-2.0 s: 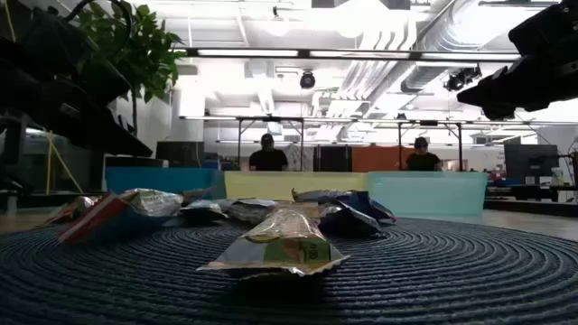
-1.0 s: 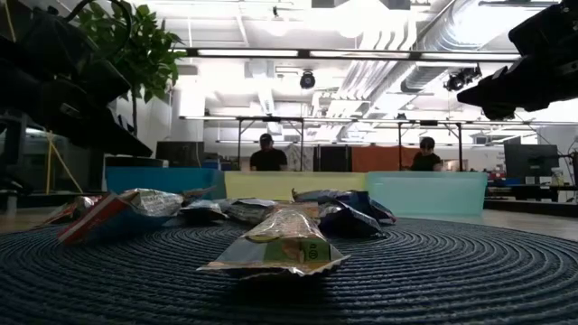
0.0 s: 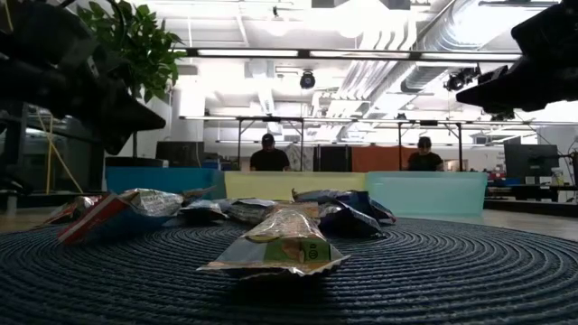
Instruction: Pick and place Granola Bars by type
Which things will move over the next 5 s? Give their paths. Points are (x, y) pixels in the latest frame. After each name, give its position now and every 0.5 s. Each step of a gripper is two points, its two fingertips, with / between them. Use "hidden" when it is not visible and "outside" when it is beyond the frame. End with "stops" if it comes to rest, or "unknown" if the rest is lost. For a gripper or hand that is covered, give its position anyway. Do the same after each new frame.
robot's left gripper: (164, 115)/(164, 115) (166, 79)/(166, 79) outside outside outside outside outside outside stops
robot's right gripper: (457, 102)/(457, 102) (451, 97)/(451, 97) (461, 82)/(461, 82) (447, 15)/(447, 15) outside (352, 26)/(352, 26) (308, 46)/(308, 46) (348, 89)/(348, 89) (355, 126)/(381, 140) (347, 160)/(377, 181) (328, 188)/(360, 199)

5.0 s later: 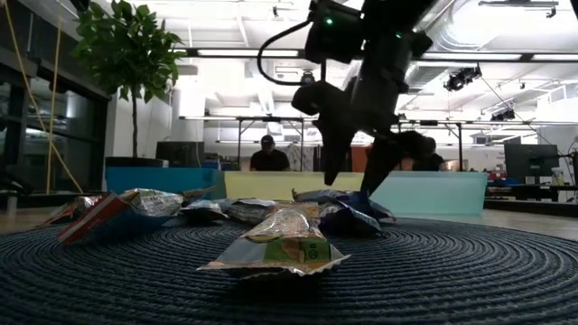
dark purple granola bar: (372, 211) (372, 211) (372, 211) (366, 210) (346, 127) (322, 23) (309, 94) (306, 126) (307, 159) hidden hidden
orange and green almond granola bar: (278, 244) (278, 244) (277, 244) (267, 247) stops
robot's right gripper: (328, 188)/(360, 199) (340, 195)/(370, 202) (334, 213)/(358, 219) (337, 214)/(348, 217) (278, 109)/(281, 112) outside (301, 95)/(303, 97) (300, 129)/(302, 130) (302, 162)/(305, 163) (269, 136)/(277, 145) (254, 116)/(259, 126)

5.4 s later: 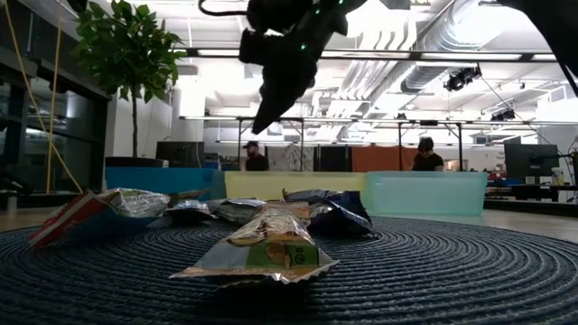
blue granola bar: (223, 201) (223, 201) (223, 201) (223, 201) (223, 202) (214, 181) (200, 103) (197, 96) (188, 149) hidden hidden
robot's right gripper: (254, 132)/(253, 134) (245, 188)/(242, 188) (240, 201)/(237, 198) (243, 216)/(241, 212) (246, 215)/(247, 214) (244, 183)/(245, 183) (207, 108)/(209, 110) (201, 102)/(204, 104) (192, 148)/(195, 149) (184, 137)/(193, 143) (246, 101)/(253, 110)

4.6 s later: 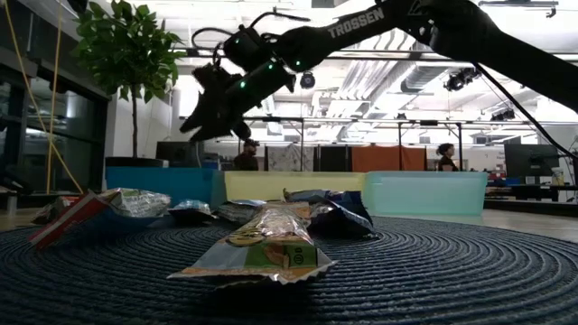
blue granola bar: (326, 202) (326, 202) (326, 202) (326, 202) (326, 202) (326, 202) (326, 201) (328, 202) (319, 203) (290, 175) (259, 146)
orange and green almond granola bar: (263, 248) (263, 248) (263, 248) (263, 248) (263, 248) (263, 248) (263, 248) (263, 248) (246, 255) (229, 261) (215, 265)
robot's right gripper: (181, 128)/(190, 136) (277, 104)/(284, 113) (315, 158)/(335, 164) (295, 187)/(321, 202) (295, 192)/(316, 204) (295, 192)/(309, 201) (292, 191)/(300, 196) (290, 191)/(299, 199) (285, 217)/(300, 227) (287, 218)/(292, 222) (220, 122)/(223, 126)

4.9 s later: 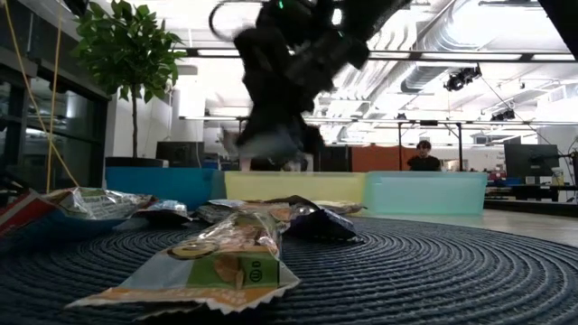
blue granola bar: (265, 146) (235, 145) (204, 145) (183, 150) hidden hidden hidden hidden hidden hidden hidden
robot's right gripper: (236, 146)/(239, 151) (215, 88)/(217, 91) (180, 126)/(182, 129) (175, 137)/(180, 143) (177, 104)/(185, 116) (298, 89)/(308, 99) (280, 81)/(295, 95) (294, 133)/(307, 141) (333, 192)/(328, 194) (322, 195)/(318, 194) (326, 202)/(323, 200)

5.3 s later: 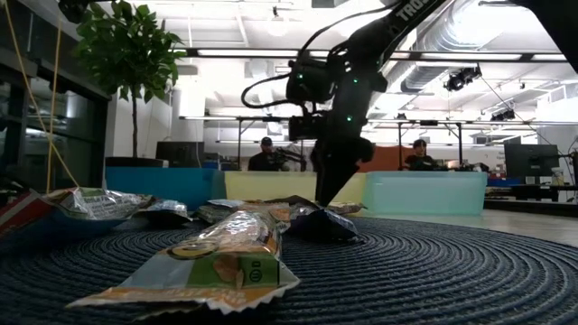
yellow granola bar: (323, 209) (323, 209) (327, 207) (306, 126) (281, 60) (264, 39) (284, 47) (356, 82) (392, 125) (392, 165) (395, 181)
robot's right gripper: (320, 209)/(317, 206) (318, 224)/(316, 220) (321, 228)/(321, 227) (292, 151)/(294, 159) outside outside/(242, 8) (265, 36)/(264, 44) (351, 81)/(355, 84) (384, 137)/(389, 136) (381, 167)/(386, 166) (391, 169)/(398, 168)

